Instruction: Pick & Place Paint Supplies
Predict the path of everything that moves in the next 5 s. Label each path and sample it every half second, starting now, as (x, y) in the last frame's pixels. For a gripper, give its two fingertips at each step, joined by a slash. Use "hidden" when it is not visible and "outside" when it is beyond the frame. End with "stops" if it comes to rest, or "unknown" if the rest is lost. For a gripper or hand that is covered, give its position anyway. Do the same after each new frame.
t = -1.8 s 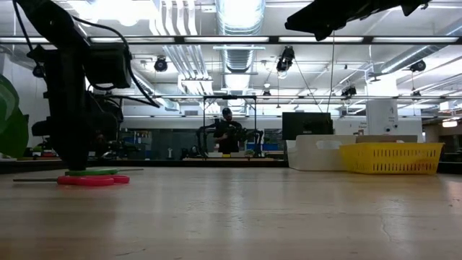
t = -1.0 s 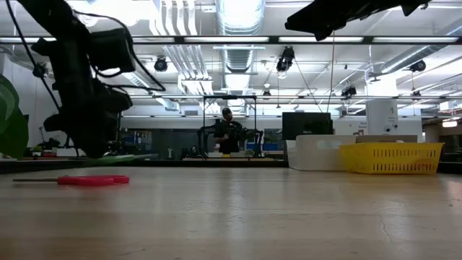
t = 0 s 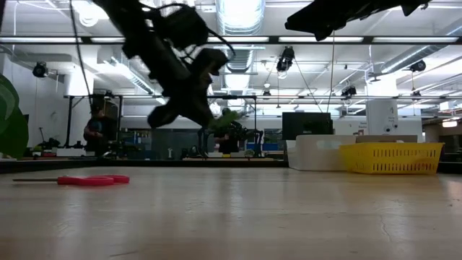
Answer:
green-handled scissors: (227, 119) (263, 144) (266, 169) (265, 171) stops
robot's left gripper: (211, 127)/(212, 127) (245, 148)/(246, 147) (245, 171)/(245, 171) (243, 172)/(245, 171) (239, 172)/(247, 169) (242, 126)/(247, 122) (215, 65)/(217, 61) (163, 35)/(162, 31) (133, 25)/(131, 20) (132, 28)/(130, 22) (132, 31)/(130, 25)

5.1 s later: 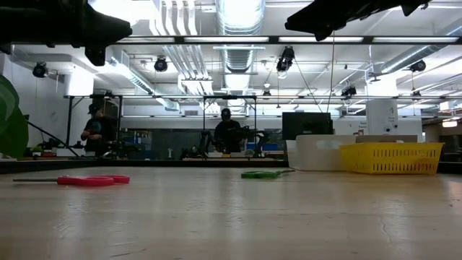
green-handled scissors: (265, 174) (265, 174) (265, 174) (265, 174) (265, 174) (265, 174) (265, 174) (266, 174) (267, 175) (269, 168) (271, 161)
robot's left gripper: (132, 31)/(130, 25) (132, 31)/(130, 25) (132, 31)/(130, 26) (132, 32)/(130, 26) (130, 60)/(128, 56) (104, 112)/(101, 110) stops
robot's right gripper: (286, 23)/(285, 27) (286, 24)/(283, 22) (286, 22)/(283, 19) (285, 34)/(282, 33) (281, 119)/(273, 117) (274, 154)/(265, 152) (275, 168)/(266, 165) (275, 179)/(266, 176) (278, 180)/(271, 177) (280, 180)/(277, 180) (279, 179)/(278, 179)

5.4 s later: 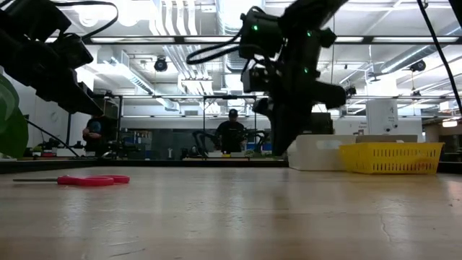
green-handled scissors: (272, 155) (287, 121) (341, 98) (376, 125) (383, 144) (383, 160) (383, 168) stops
robot's right gripper: (275, 155)/(275, 155) (285, 118)/(284, 118) (332, 93)/(332, 93) (376, 124)/(376, 124) (373, 145)/(374, 145) (372, 149)/(373, 148) (371, 148)/(373, 147) (357, 120)/(360, 121) (301, 43)/(302, 48) (296, 17)/(294, 23) (296, 19)/(294, 26)

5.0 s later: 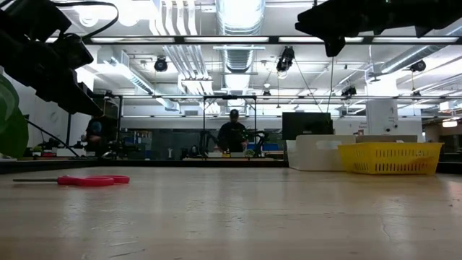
red-handled scissors: (81, 180) (81, 180) (81, 180) (81, 180) (81, 180) (81, 180) (81, 180) (80, 180) (80, 178) (114, 160) (185, 100)
robot's left gripper: (102, 114)/(99, 112) (102, 114)/(99, 112) (122, 84)/(119, 81) (132, 57)/(131, 50) (146, 81)/(144, 76) (125, 134)/(119, 131) (119, 167)/(110, 166) (117, 181)/(108, 180) (116, 179)/(115, 179) (145, 159)/(144, 159) (207, 99)/(207, 99)

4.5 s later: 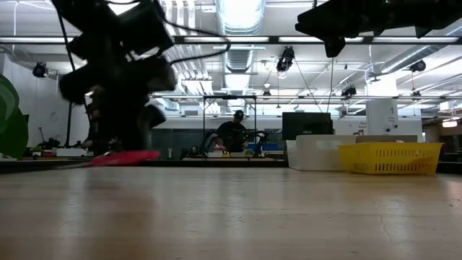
red-handled scissors: (114, 160) (185, 100) (253, 121) (263, 159) (269, 171) (266, 174) (266, 176) (268, 177) stops
robot's left gripper: (145, 159)/(144, 159) (207, 99)/(207, 99) (265, 112)/(266, 112) (277, 155)/(278, 155) (280, 165)/(280, 165) (280, 165)/(280, 165) (275, 176)/(275, 176) (276, 174)/(279, 173) (279, 133)/(283, 130) (259, 44)/(261, 40) (185, 13)/(184, 6)

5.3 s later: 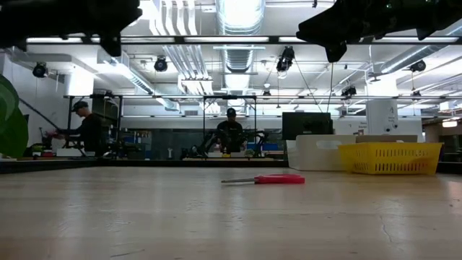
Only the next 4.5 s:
robot's left gripper: (145, 10)/(142, 3) (114, 15)/(114, 14) (115, 49)/(115, 49) (114, 66)/(114, 66) stops
robot's right gripper: (297, 29)/(295, 35) (297, 30)/(295, 36) (297, 30)/(295, 36) (297, 30)/(295, 36) (297, 30)/(295, 36) (297, 30)/(295, 36) (297, 26)/(295, 33) (287, 79)/(286, 83) (274, 143)/(272, 144) (278, 176)/(274, 174)

